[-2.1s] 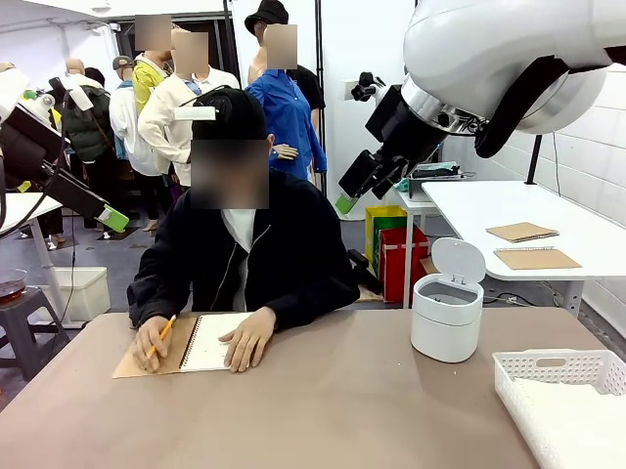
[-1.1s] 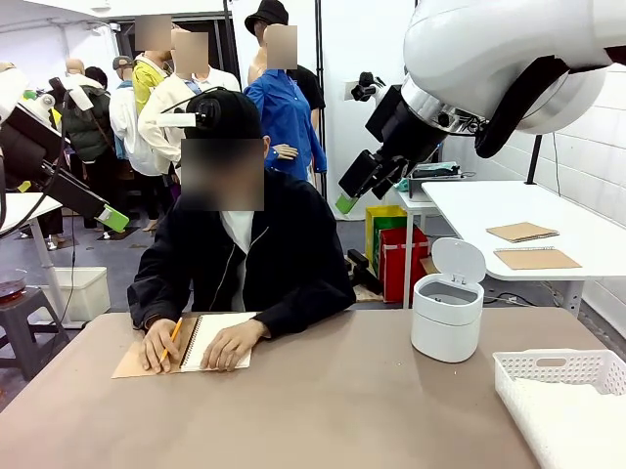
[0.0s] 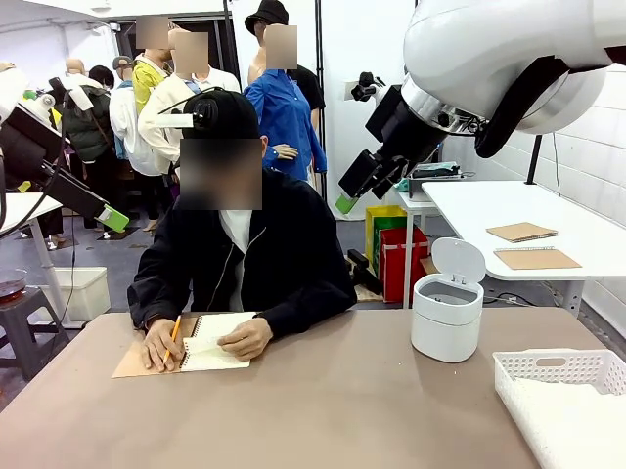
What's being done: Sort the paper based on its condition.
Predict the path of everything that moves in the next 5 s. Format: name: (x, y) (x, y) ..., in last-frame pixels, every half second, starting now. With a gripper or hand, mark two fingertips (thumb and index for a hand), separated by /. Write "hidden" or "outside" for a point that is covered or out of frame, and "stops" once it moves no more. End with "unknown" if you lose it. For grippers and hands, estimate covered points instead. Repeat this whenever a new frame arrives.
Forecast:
white notebook sheet: (219, 333) (219, 330) (216, 327) (215, 318) (218, 318) (228, 326) (246, 322) (237, 321) (228, 319) (241, 315) (289, 309)
orange pencil: (172, 340) (172, 340) (172, 340) (172, 340) (172, 340) (172, 340) (172, 340) (180, 325) (187, 311) (190, 304) (186, 310)
hand on the left: (184, 349)/(181, 359) (182, 348)/(181, 359) (182, 348)/(181, 359) (182, 348)/(181, 359) (182, 348)/(181, 359) (182, 348)/(181, 359) (182, 348)/(181, 359) (191, 334)/(186, 342) (199, 320)/(191, 326) (201, 312)/(195, 319) (192, 312)/(197, 325)
hand on the right: (224, 346)/(218, 343) (233, 333)/(228, 338) (234, 325)/(230, 331) (233, 325)/(234, 330) (234, 320)/(237, 327) (238, 312)/(241, 321) (256, 306)/(260, 317) (256, 300)/(258, 315) (256, 294)/(255, 313) (266, 293)/(263, 313) (294, 301)/(288, 316)

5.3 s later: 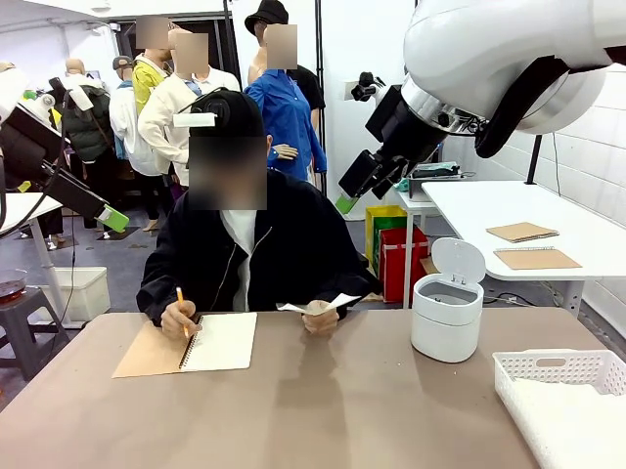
orange pencil: (183, 314) (193, 316) (200, 317) (209, 321) (210, 321) (213, 322) (214, 320) (210, 320) (207, 320) stops
hand on the left: (187, 313)/(199, 328) (196, 315)/(204, 332) (205, 321)/(209, 333) (214, 325)/(215, 334) (215, 325)/(217, 335) (218, 326)/(221, 334) (221, 324)/(223, 331) (217, 323)/(219, 331) (212, 324)/(214, 333) (209, 325)/(211, 335) (207, 325)/(209, 335)
robot's right gripper: (375, 197)/(341, 209) (375, 197)/(341, 209) (375, 197)/(341, 209) (370, 206)/(335, 210) (376, 236)/(340, 215) (385, 271)/(352, 237) (386, 272)/(353, 238) (377, 301)/(346, 266) (368, 320)/(338, 284) (354, 324)/(328, 285) (348, 322)/(326, 290)

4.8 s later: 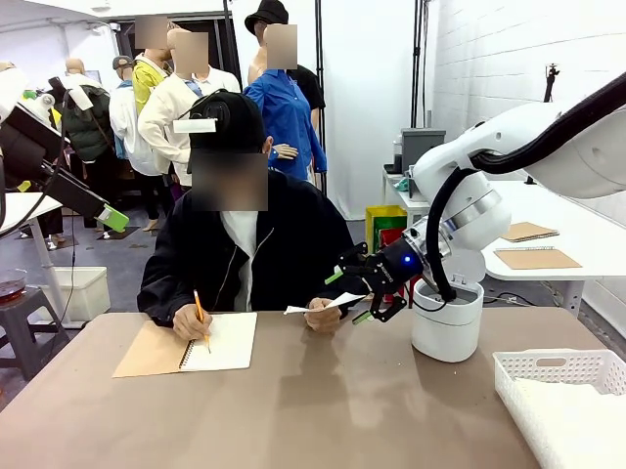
white notebook sheet: (325, 306) (325, 306) (325, 306) (327, 310) (343, 315) (388, 293) (449, 274) (522, 269) (545, 270) (541, 289) (567, 346)
robot's right gripper: (352, 324)/(326, 286) (342, 317)/(328, 297) (335, 308)/(334, 308) (334, 309)/(334, 308) (334, 300)/(334, 300) (368, 277)/(368, 277) (441, 251)/(441, 251) (524, 250)/(524, 250) (531, 249)/(530, 249) (533, 263)/(532, 263) (563, 328)/(562, 328)

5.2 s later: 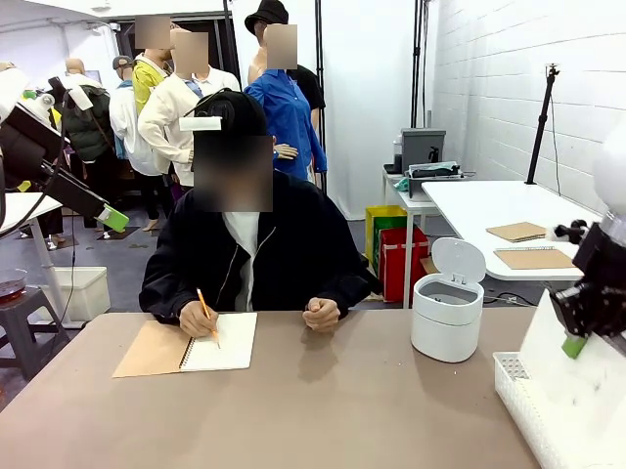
white notebook sheet: (577, 368) (582, 382) (576, 395) (576, 394) (586, 398) (586, 399) (586, 399) (586, 399) (587, 402) (588, 409) (588, 419)
orange pencil: (208, 319) (213, 318) (208, 320) (208, 317) (208, 318) (209, 316) (204, 319) (205, 322) (199, 325) (174, 332) (184, 327)
hand on the left: (214, 322)/(215, 331) (219, 321)/(221, 330) (213, 322)/(215, 332) (215, 320)/(216, 328) (214, 320)/(215, 330) (215, 319)/(217, 328) (210, 322)/(211, 332) (211, 325)/(214, 335) (205, 329)/(207, 339) (181, 337)/(181, 347) (191, 332)/(191, 342)
hand on the right: (315, 307)/(304, 315) (315, 307)/(304, 315) (315, 307)/(304, 315) (315, 307)/(304, 315) (315, 307)/(304, 315) (315, 307)/(304, 315) (315, 307)/(304, 315) (314, 308)/(303, 315) (292, 319)/(283, 329) (242, 343)/(237, 360) (223, 353)/(219, 371)
robot's right gripper: (574, 358)/(574, 357) (568, 358)/(568, 358) (562, 385)/(561, 385) (565, 386)/(560, 384) (609, 385)/(572, 376) outside/(584, 343) outside/(595, 312) outside/(574, 314) (581, 332)/(530, 330) (580, 366)/(530, 362) (609, 379)/(554, 373)

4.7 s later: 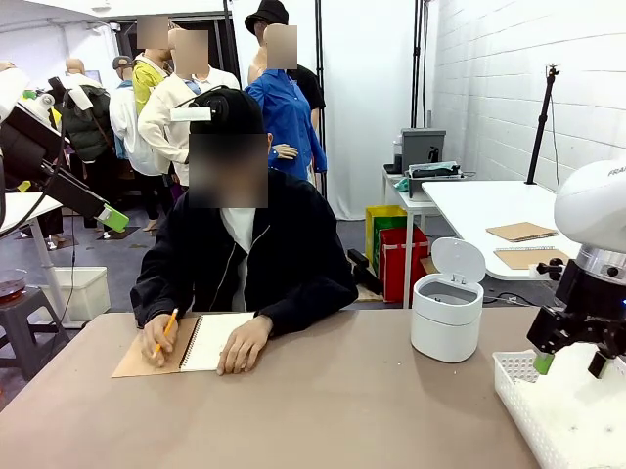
white notebook sheet: (589, 412) (587, 424) stops
orange pencil: (164, 334) (196, 323) (213, 319) (213, 317) (208, 317) (209, 318) (208, 317) (206, 319) (200, 323) (178, 324) (173, 330)
hand on the left: (172, 340)/(170, 351) (203, 327)/(204, 337) (219, 321)/(222, 331) (219, 320)/(221, 330) (214, 320)/(216, 330) (215, 321)/(217, 331) (214, 320)/(216, 329) (210, 322)/(213, 332) (205, 325)/(206, 336) (185, 325)/(181, 337) (181, 332)/(177, 344)
hand on the right: (222, 353)/(219, 372) (223, 353)/(219, 371) (224, 353)/(219, 370) (224, 353)/(219, 370) (224, 353)/(219, 370) (224, 353)/(219, 370) (224, 353)/(219, 370) (224, 353)/(219, 370) (224, 353)/(219, 370) (225, 352)/(219, 368) (229, 347)/(224, 360)
robot's right gripper: (595, 378)/(542, 373) (605, 369)/(551, 363) (600, 353)/(546, 347) (570, 340)/(523, 342) (480, 300)/(451, 318) (396, 243)/(374, 260) (360, 204)/(336, 215) (351, 183)/(324, 194) (348, 183)/(318, 195) stops

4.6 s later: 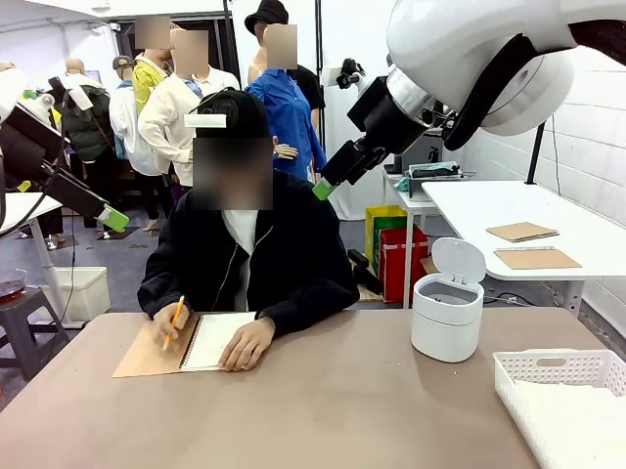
white notebook sheet: (220, 341) (222, 335) (223, 330) (225, 324) (232, 320) (238, 315) (244, 314) (245, 312) (236, 308) (250, 310) (290, 320)
orange pencil: (173, 324) (173, 331) (174, 338) (174, 345) (173, 345) (172, 346) (172, 346) (181, 330) (191, 310) (189, 310) (188, 315)
hand on the left: (181, 325)/(176, 337) (181, 333)/(177, 345) (182, 341)/(179, 353) (182, 349)/(180, 362) (181, 350)/(178, 362) (180, 351)/(176, 362) (180, 351)/(176, 362) (194, 327)/(188, 344) (204, 301)/(202, 320) (199, 305)/(201, 319) (197, 314)/(197, 326)
hand on the right: (225, 352)/(219, 367) (231, 346)/(226, 358) (236, 339)/(232, 348) (242, 333)/(239, 339) (251, 326)/(247, 335) (260, 319)/(255, 330) (262, 319)/(260, 330) (261, 319)/(260, 328) (252, 305)/(252, 318) (264, 300)/(266, 314) (297, 313)/(300, 322)

